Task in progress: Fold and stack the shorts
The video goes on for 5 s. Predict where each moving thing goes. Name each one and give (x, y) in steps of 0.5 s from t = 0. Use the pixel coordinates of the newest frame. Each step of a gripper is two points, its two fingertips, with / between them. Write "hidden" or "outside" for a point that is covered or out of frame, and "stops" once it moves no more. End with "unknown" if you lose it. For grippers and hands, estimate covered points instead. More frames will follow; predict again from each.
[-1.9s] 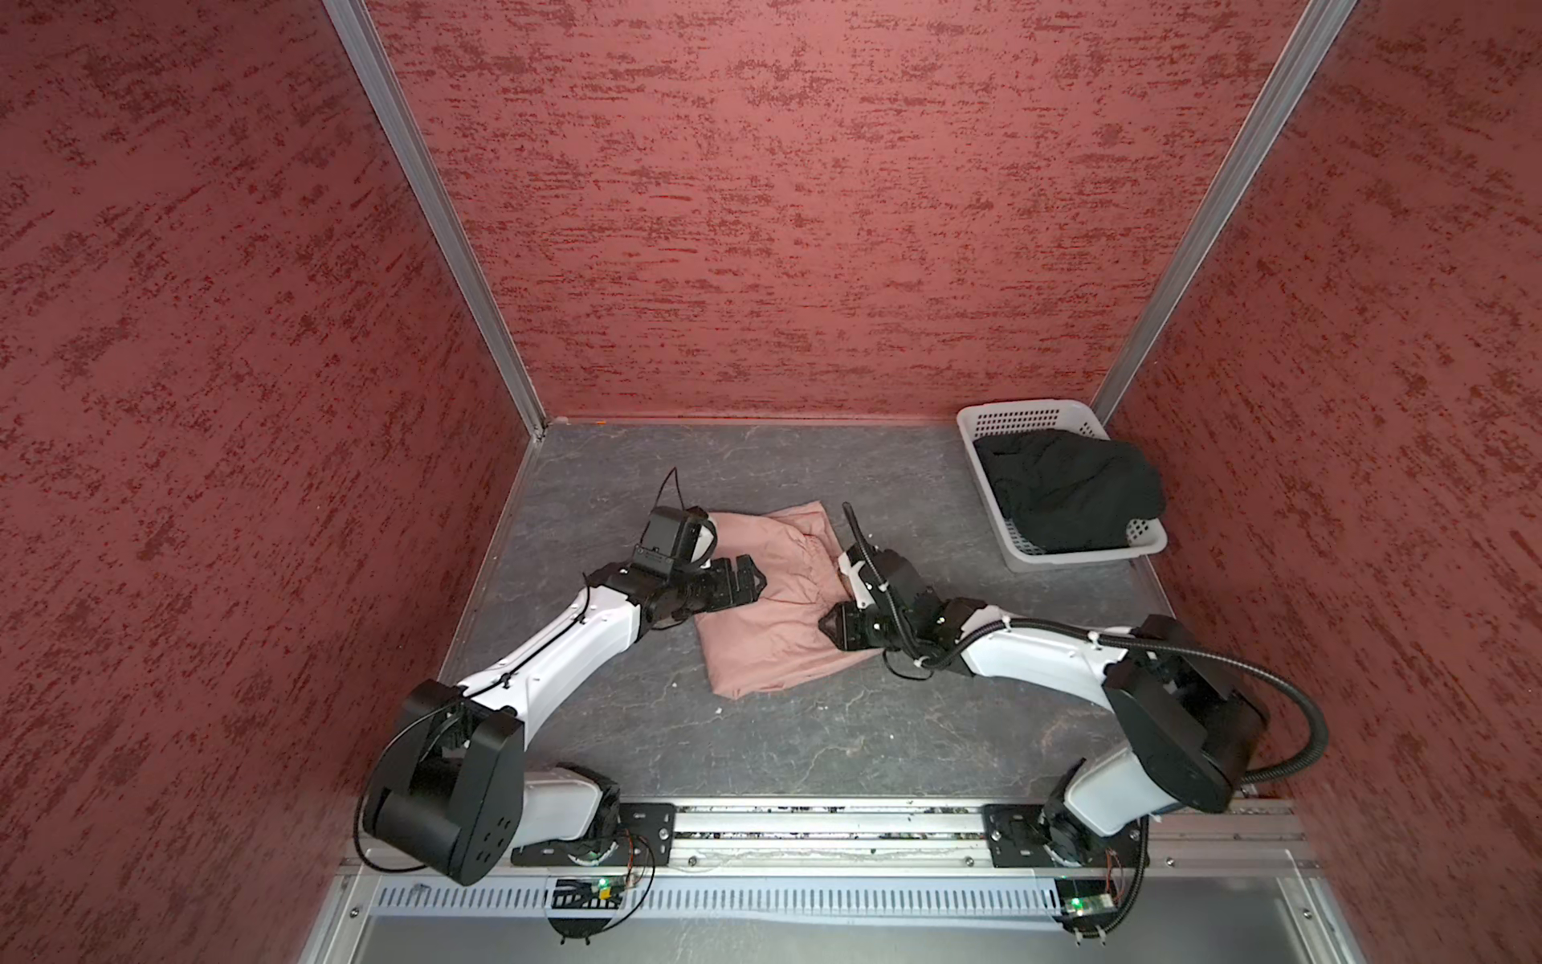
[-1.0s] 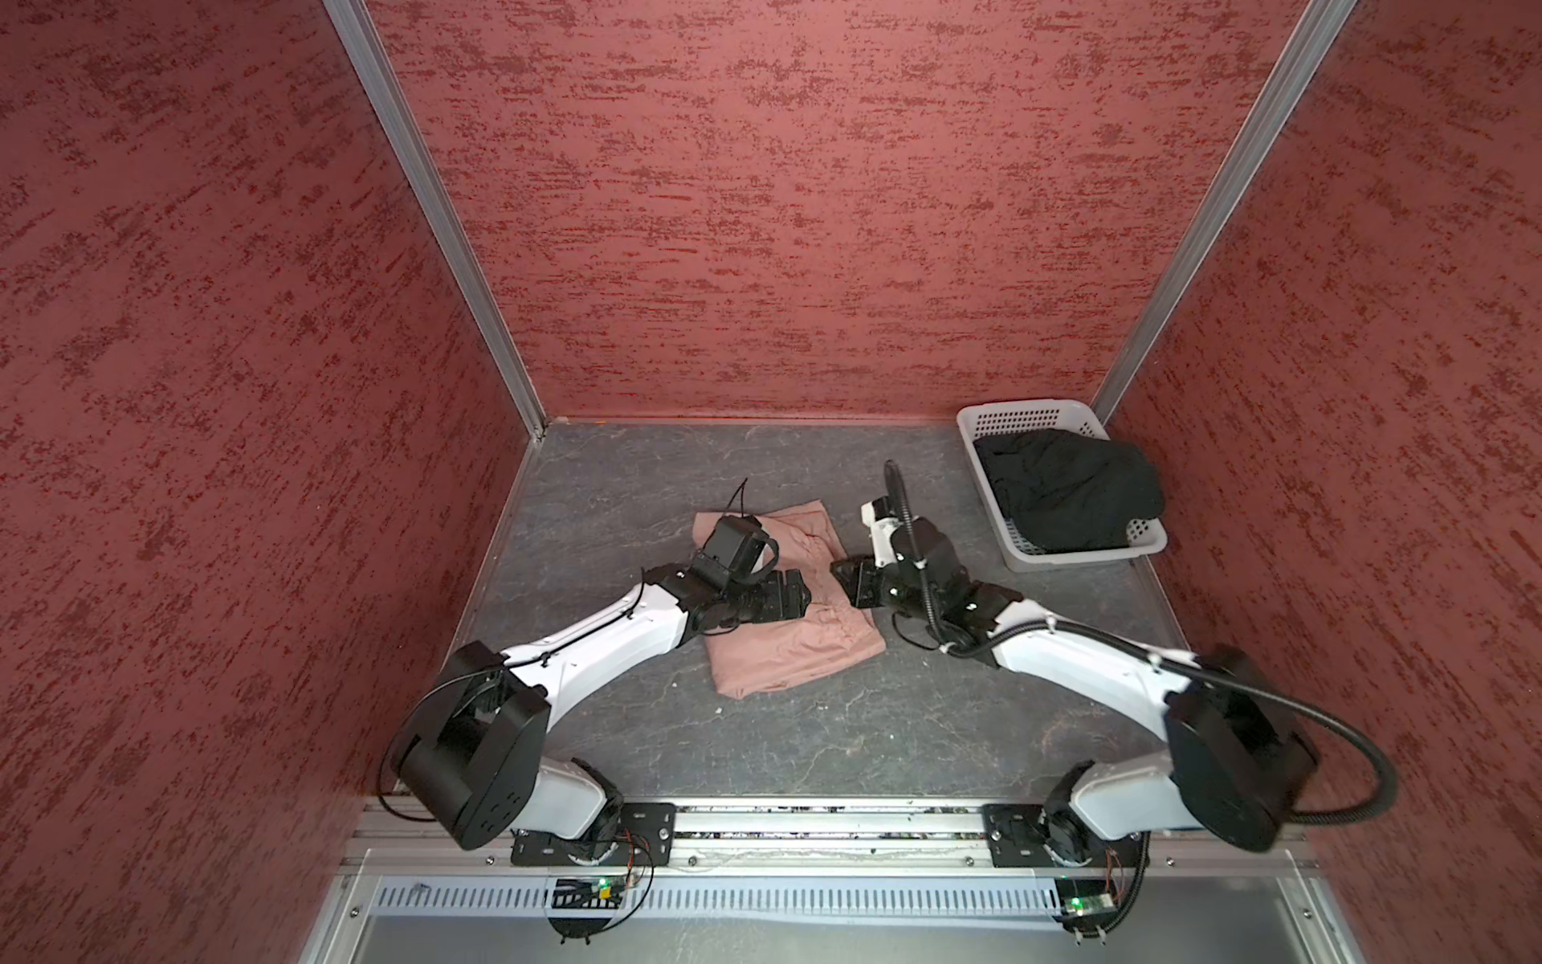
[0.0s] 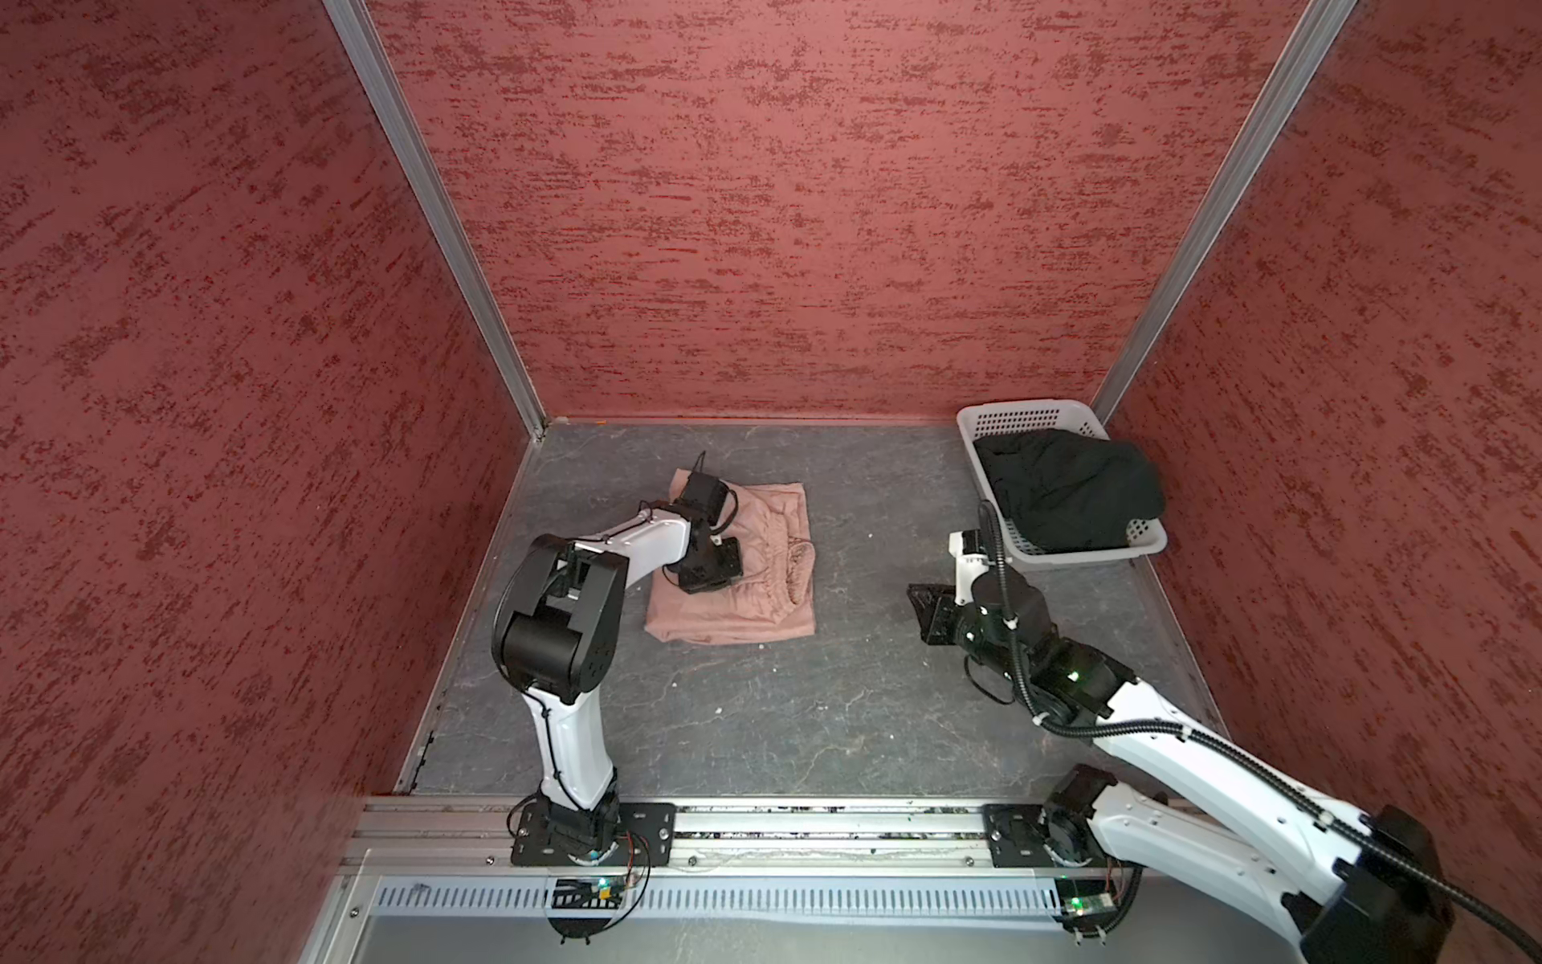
pink shorts: (735, 566) (660, 496) (641, 501) (636, 494) (614, 480) (566, 472) stops
black shorts: (1067, 487) (1067, 487) (1067, 487) (1067, 487) (1067, 487) (1067, 487) (1067, 487) (1066, 487) (1062, 487) (1044, 481) (1035, 438)
white plastic basket: (1060, 482) (1060, 482) (1060, 482) (1060, 482) (1060, 482) (1060, 482) (1060, 482) (1059, 481) (1056, 480) (1039, 478) (1026, 477)
robot's left gripper: (726, 582)/(727, 582) (644, 516)/(646, 515) (641, 490)/(669, 482) (659, 517)/(694, 513) (657, 506)/(677, 502) (630, 482)/(677, 468) (639, 431)/(695, 419) (657, 534)/(710, 522) (645, 521)/(700, 507) stops
robot's right gripper: (909, 589)/(919, 590) (919, 591)/(929, 591) (923, 594)/(934, 594) (915, 591)/(927, 592) (915, 591)/(927, 592) (940, 536)/(969, 541) (1066, 473)/(1115, 498) (1109, 464)/(1164, 493) (1099, 475)/(1152, 500) (1094, 468)/(1098, 471) (1081, 412)/(1087, 415)

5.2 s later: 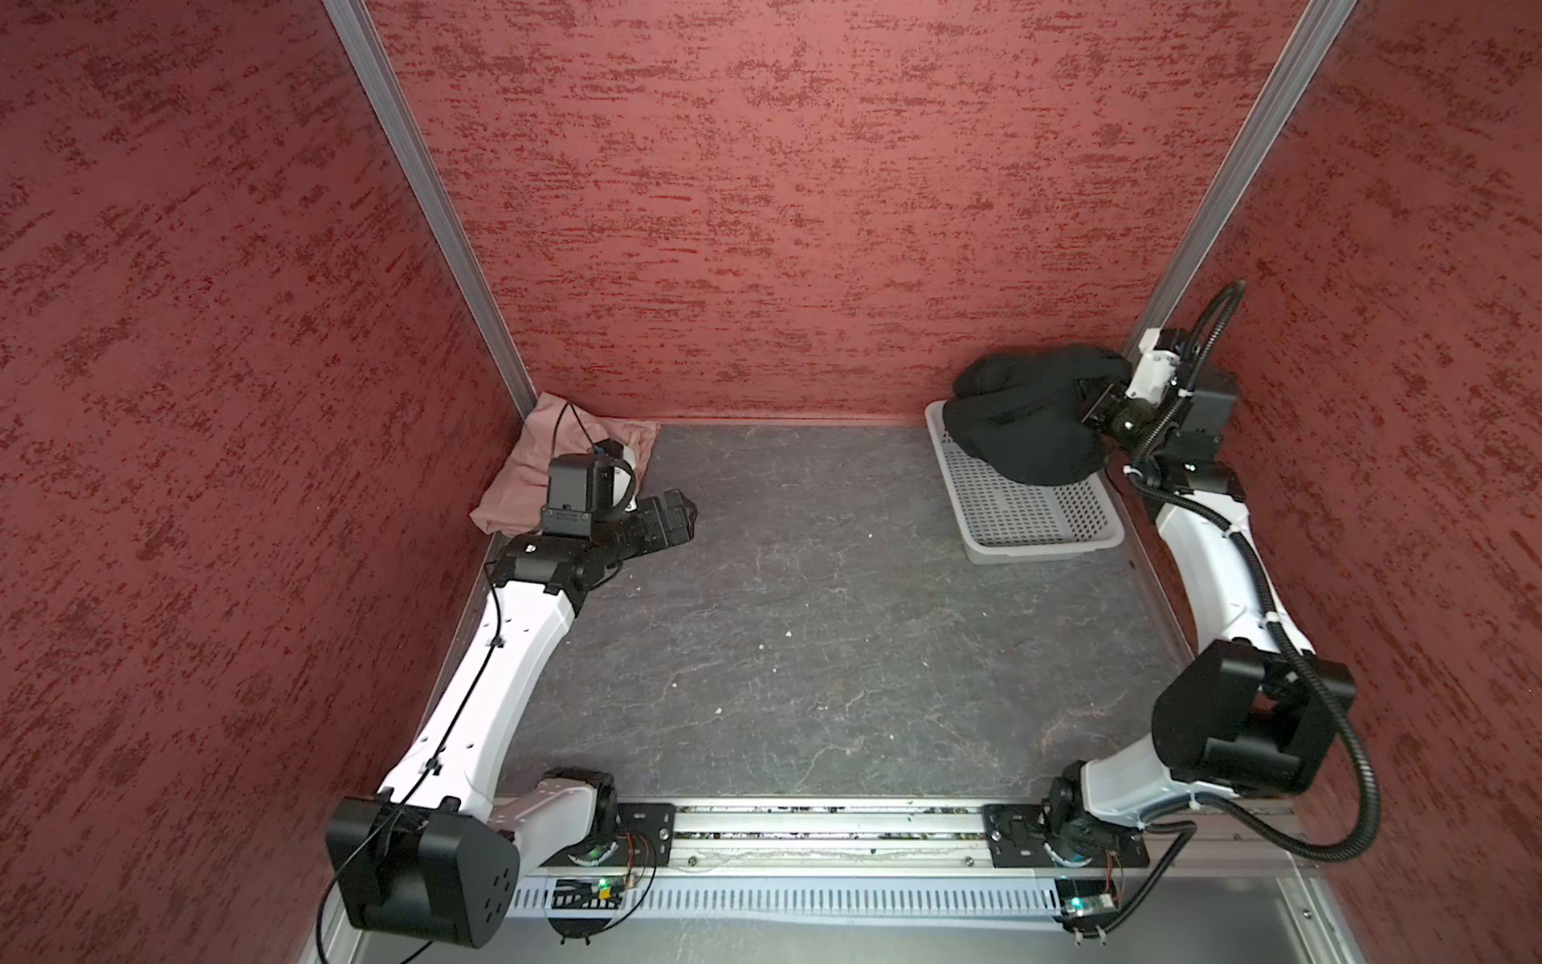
black shorts: (1036, 412) (867, 417) (811, 562) (819, 566) (819, 566) (819, 566) (819, 566) (819, 566) (817, 571) (809, 593) (800, 619)
robot's left gripper: (637, 526)/(694, 510) (625, 515)/(686, 507) (625, 540)/(685, 532) (646, 563)/(702, 553) (709, 567)/(761, 566) (790, 579)/(841, 596) (828, 597)/(872, 635) (838, 604)/(876, 649) (855, 588)/(856, 589) (824, 514)/(826, 514) (671, 549)/(729, 546)
robot's right gripper: (1077, 376)/(1084, 378) (906, 371)/(911, 368) (852, 518)/(867, 517) (857, 462)/(896, 462) (893, 478)/(932, 483) (917, 462)/(955, 470) (922, 493)/(965, 494) (931, 573)/(975, 578) (936, 564)/(978, 569) (917, 545)/(955, 544) (878, 611)/(915, 603)

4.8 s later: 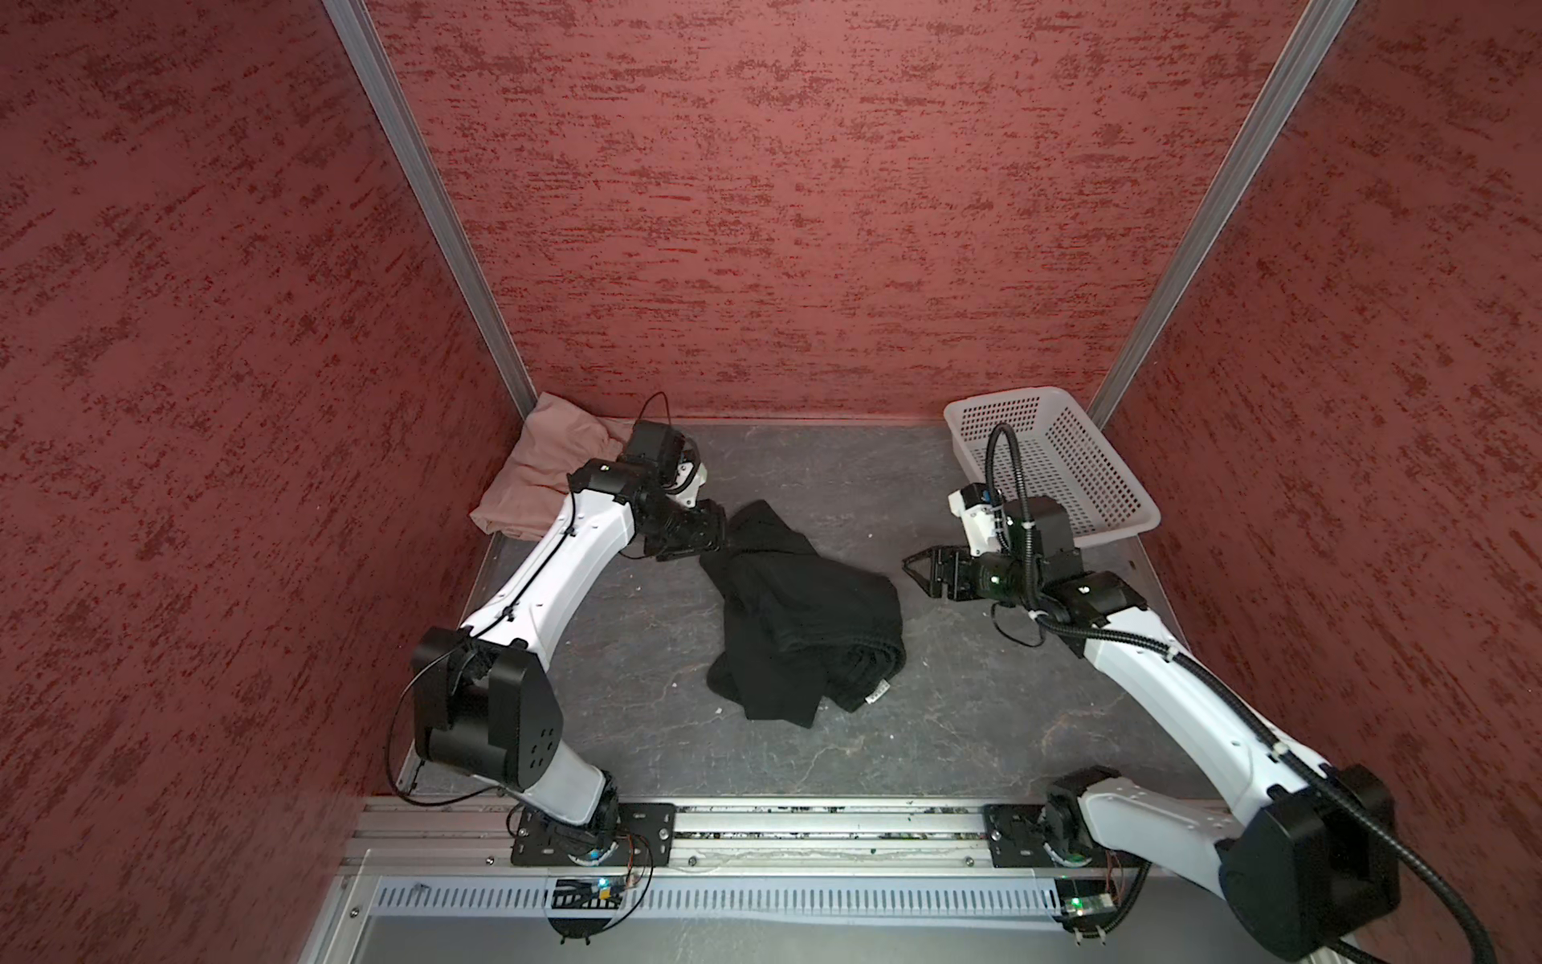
black shorts: (800, 619) (800, 619) (800, 619) (800, 619) (800, 617) (798, 615) (799, 584) (801, 546) (795, 540) (778, 581) (767, 589)
robot's left gripper: (698, 549)/(733, 544) (780, 584)/(825, 626) (769, 610)/(794, 671) (768, 607)/(784, 668) (780, 622)/(781, 625) (782, 585)/(783, 588) (737, 518)/(739, 520) (693, 441)/(696, 443) (656, 451)/(659, 453) (656, 481)/(659, 482) (666, 489)/(669, 490)
robot's right gripper: (902, 566)/(939, 563) (886, 655)/(931, 655) (897, 671)/(942, 680) (891, 671)/(933, 680) (871, 702)/(909, 708) (844, 668)/(868, 673) (859, 599)/(864, 599) (916, 511)/(921, 509) (956, 478)/(962, 474) (909, 543)/(913, 539) (860, 491)/(863, 488)

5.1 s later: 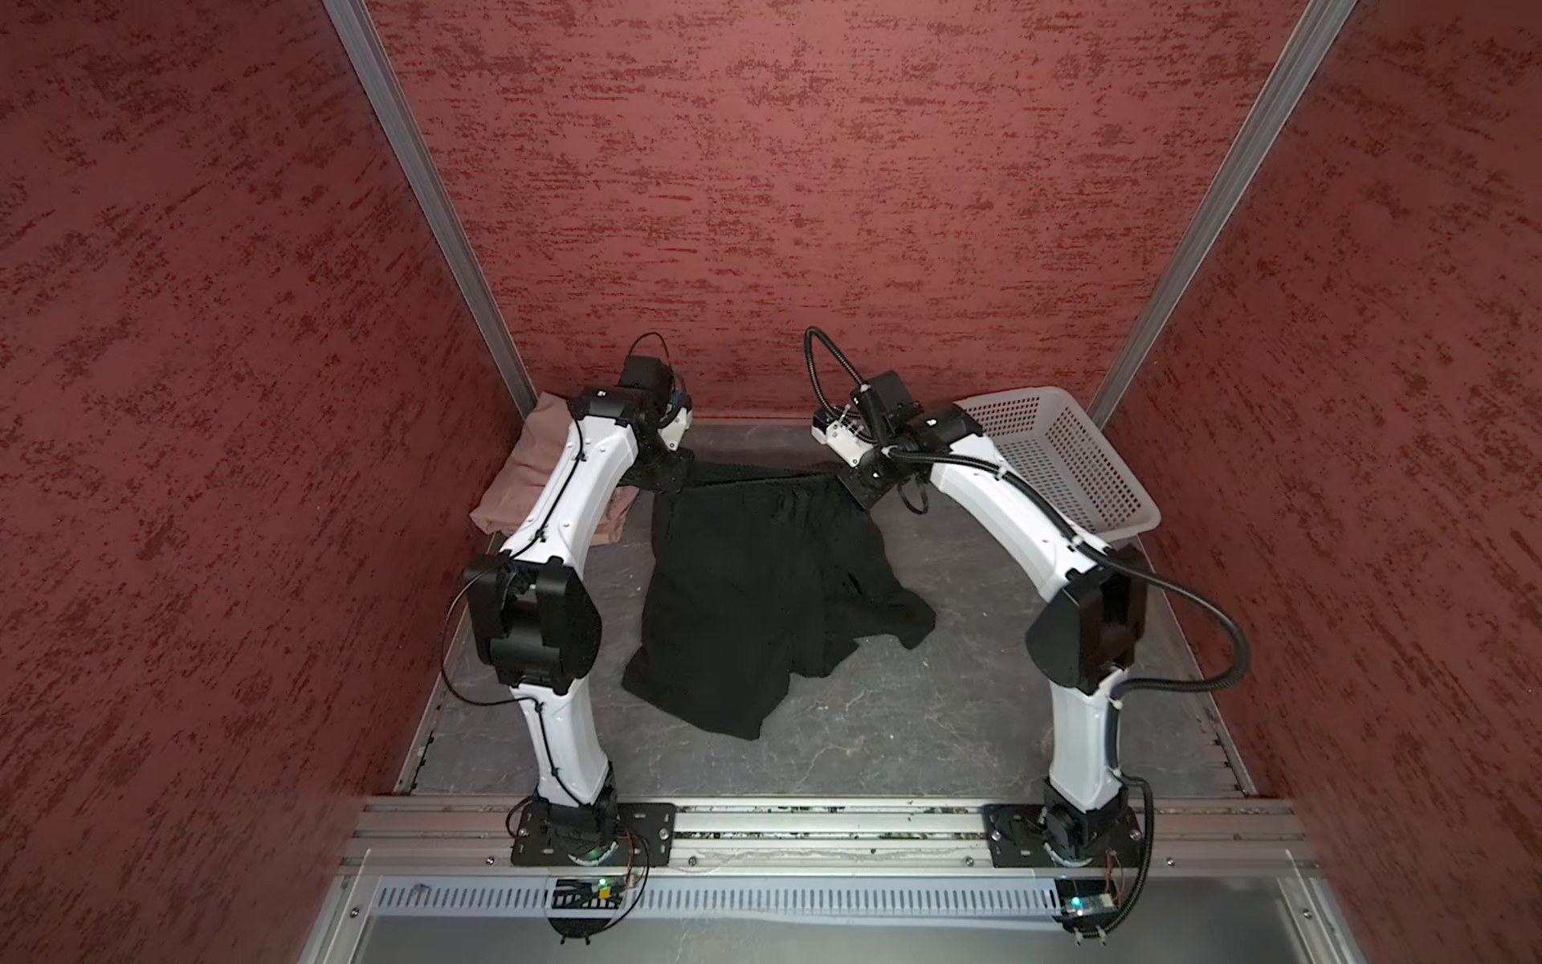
black shorts: (766, 586) (764, 578) (764, 578) (764, 578) (764, 578) (764, 578) (764, 578) (773, 598) (781, 605) (783, 600) (798, 576)
robot's left gripper: (665, 484)/(667, 485) (605, 457)/(660, 462) (651, 572)/(707, 562) (678, 621)/(734, 609) (684, 623)/(740, 614) (687, 632)/(742, 623) (686, 639)/(741, 631) (693, 612)/(747, 602) (709, 536)/(760, 531) (704, 553)/(752, 545) (716, 594)/(761, 579)
robot's right gripper: (851, 486)/(853, 484) (822, 449)/(860, 429) (889, 578)/(939, 574) (896, 602)/(945, 603) (893, 607)/(933, 609) (894, 623)/(942, 623) (905, 622)/(906, 622) (917, 618)/(927, 623) (906, 566)/(939, 574) (853, 538)/(865, 541) (816, 467)/(829, 471)

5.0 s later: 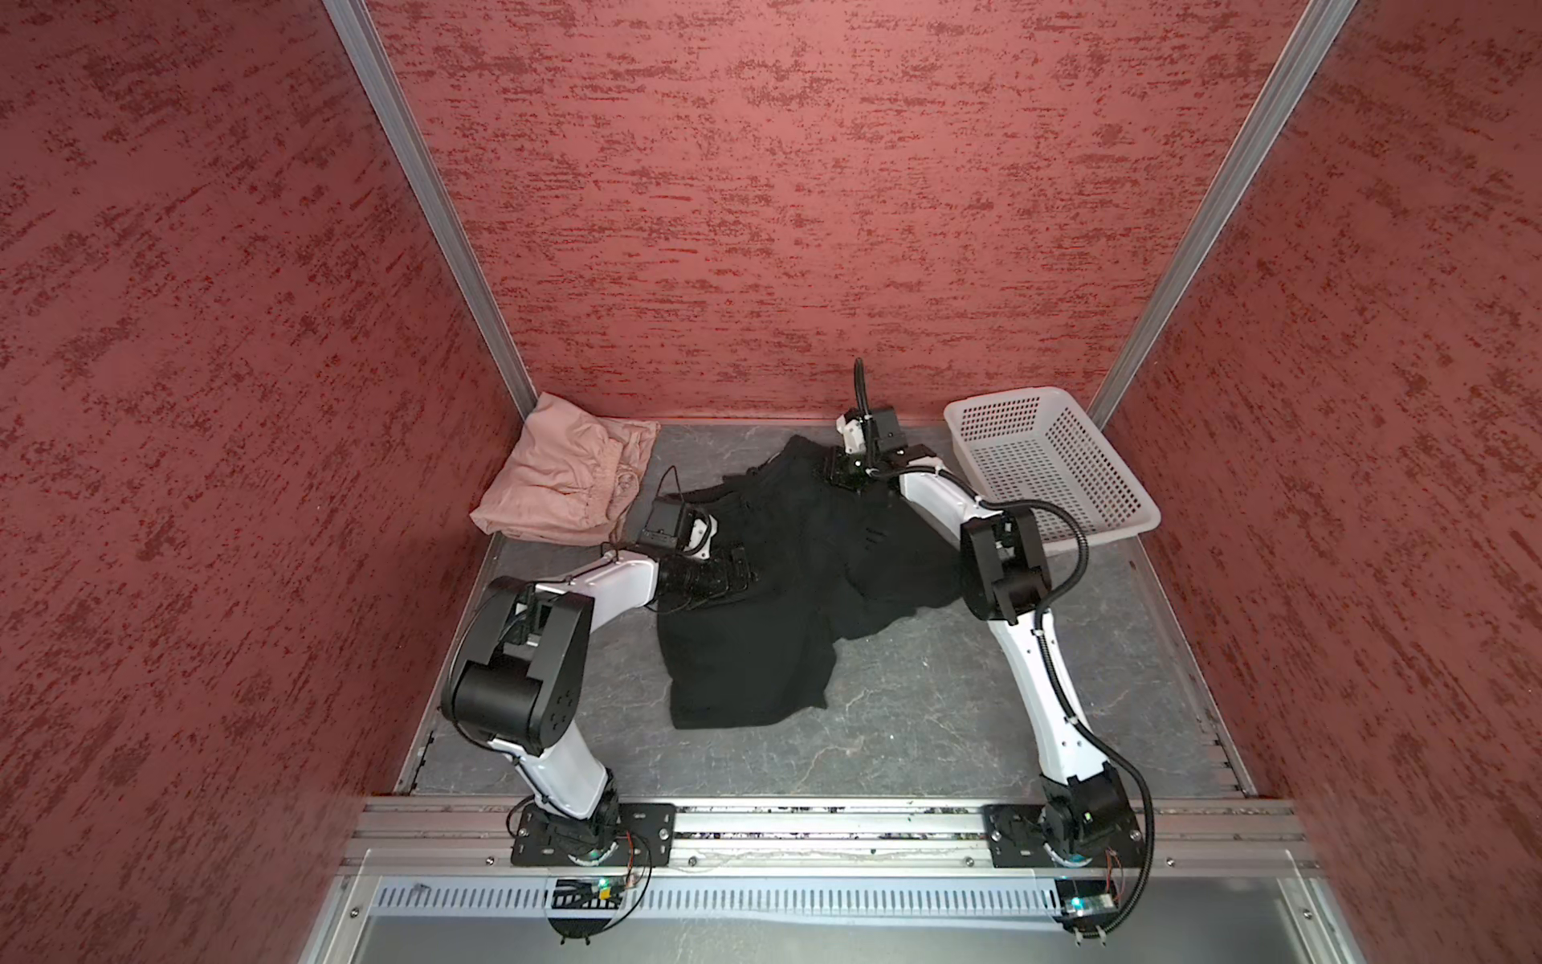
black shorts: (798, 576) (801, 580) (804, 584) (805, 586) (795, 586) (793, 590) (805, 588) (805, 588) (805, 588) (806, 597) (807, 605)
robot's left gripper: (716, 594)/(761, 579) (704, 586)/(751, 566) (698, 553)/(743, 537) (698, 590)/(742, 573) (697, 594)/(741, 578) (694, 598)/(739, 582) (694, 575)/(740, 561) (686, 567)/(732, 552) (680, 581)/(726, 564) stops
robot's right gripper: (816, 467)/(829, 471) (848, 480)/(878, 481) (908, 620)/(938, 629) (887, 604)/(910, 613) (897, 557)/(898, 557) (872, 612)/(896, 614) (877, 646)/(909, 652) (881, 695)/(908, 702) (855, 678)/(871, 684) (873, 666)/(874, 667) (897, 686)/(933, 703)

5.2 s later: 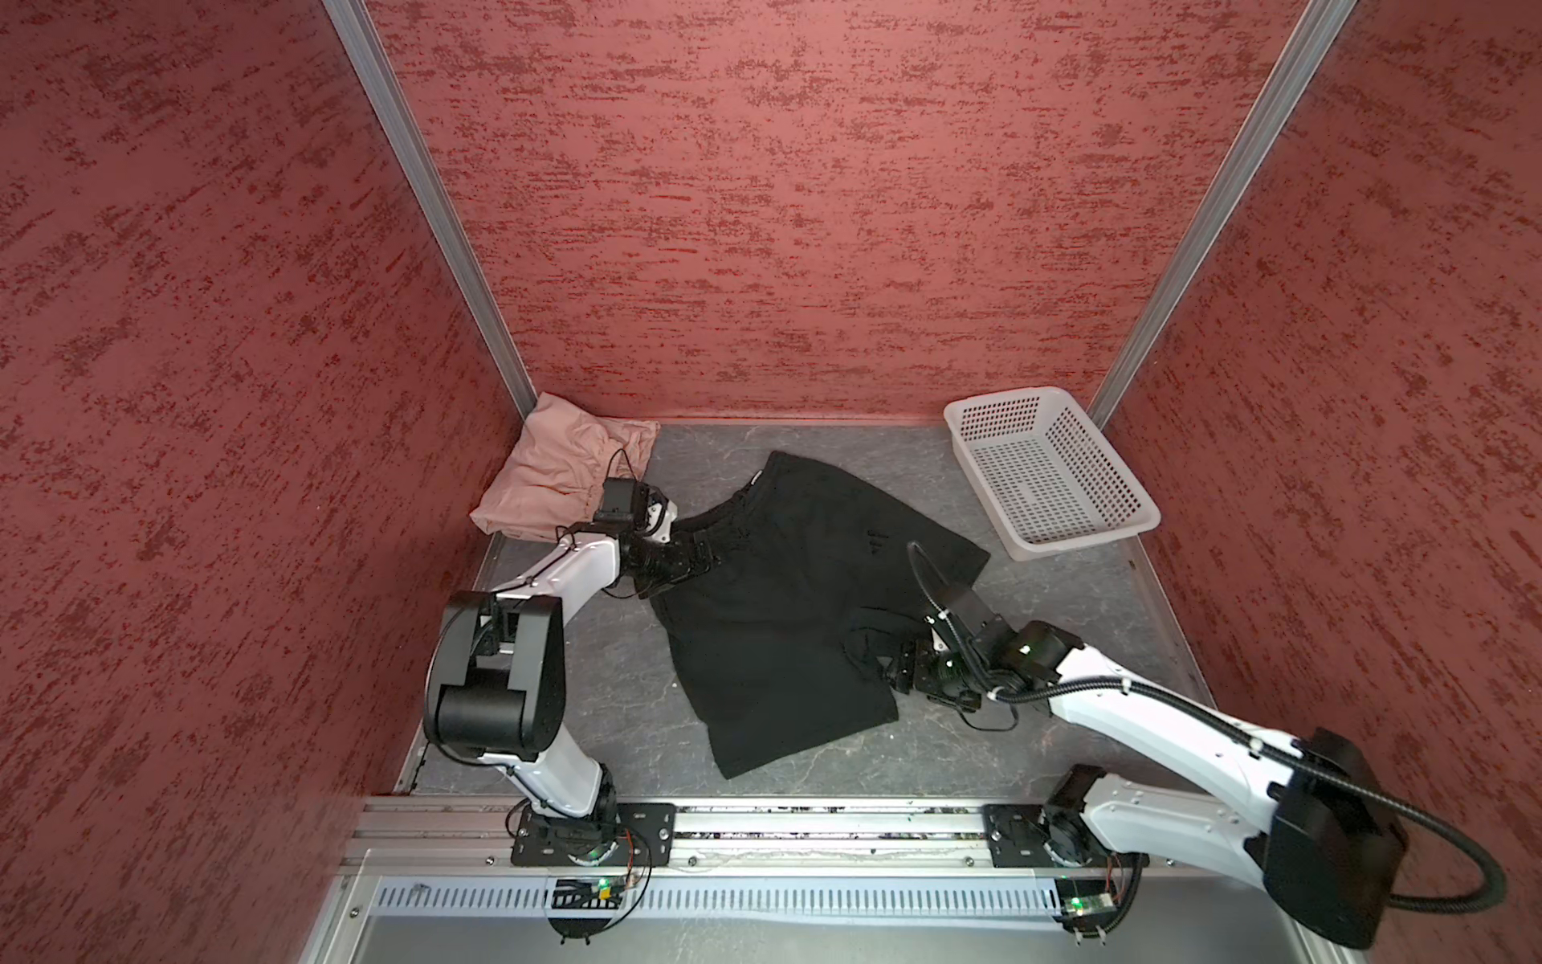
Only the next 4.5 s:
robot's left gripper: (677, 580)/(722, 561) (695, 544)/(742, 532) (691, 556)/(738, 544) (682, 558)/(730, 545) (680, 554)/(728, 541) (680, 552)/(726, 539) (678, 589)/(720, 570) (670, 617)/(717, 590) (712, 494)/(756, 483) (710, 512)/(750, 498)
robot's right gripper: (886, 677)/(927, 689) (919, 646)/(960, 660) (917, 635)/(948, 643) (927, 630)/(928, 631) (933, 644)/(962, 658) (923, 567)/(937, 574) (886, 501)/(896, 507) (880, 448)/(907, 459) (924, 656)/(957, 671) (863, 730)/(897, 743)

